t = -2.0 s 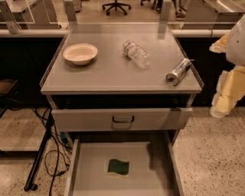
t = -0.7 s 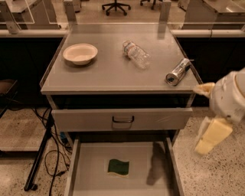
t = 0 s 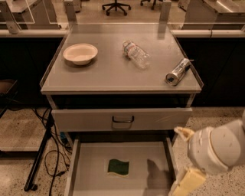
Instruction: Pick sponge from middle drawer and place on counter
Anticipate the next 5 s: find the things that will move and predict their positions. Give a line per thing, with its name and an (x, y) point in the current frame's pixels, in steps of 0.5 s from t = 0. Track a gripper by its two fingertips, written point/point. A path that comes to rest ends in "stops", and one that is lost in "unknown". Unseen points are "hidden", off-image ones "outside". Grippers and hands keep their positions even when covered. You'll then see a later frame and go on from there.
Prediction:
robot gripper: (175, 129)/(172, 194) (173, 142)/(174, 194) (168, 144)/(165, 194) (162, 145)/(154, 194) (157, 147)/(149, 194) (152, 148)/(144, 192) (146, 151)/(137, 193) (138, 153)/(129, 194) (127, 157)/(117, 194) (124, 154)/(115, 193) (122, 151)/(112, 190)

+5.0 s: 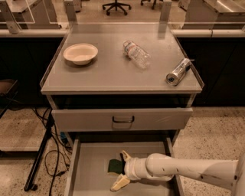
green and yellow sponge: (118, 168) (118, 168) (118, 168) (116, 169) (115, 170) (115, 169) (116, 168) (115, 160) (115, 154) (116, 151) (119, 147)
robot gripper: (122, 151)/(112, 190) (120, 152)/(111, 188) (120, 154)/(112, 186) (118, 159)/(111, 183) (116, 160)/(110, 180) (116, 160)/(110, 178) (116, 159)/(111, 177) (116, 152)/(110, 169) (117, 145)/(111, 162) (118, 142)/(112, 160) (121, 137)/(115, 157)

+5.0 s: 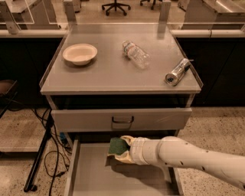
green and yellow sponge: (119, 147) (124, 136) (129, 133) (131, 131) (128, 125) (125, 105) (116, 88) (114, 83) (107, 77) (101, 72) (102, 72)
robot gripper: (121, 137)/(115, 157) (125, 125)/(120, 148) (129, 120)/(123, 145) (130, 118)/(125, 144) (126, 112)/(124, 138) (122, 91)/(121, 117) (113, 75)/(113, 100) (110, 69)/(112, 94) (103, 64)/(107, 87) (97, 59)/(103, 81) (97, 59)/(103, 81)

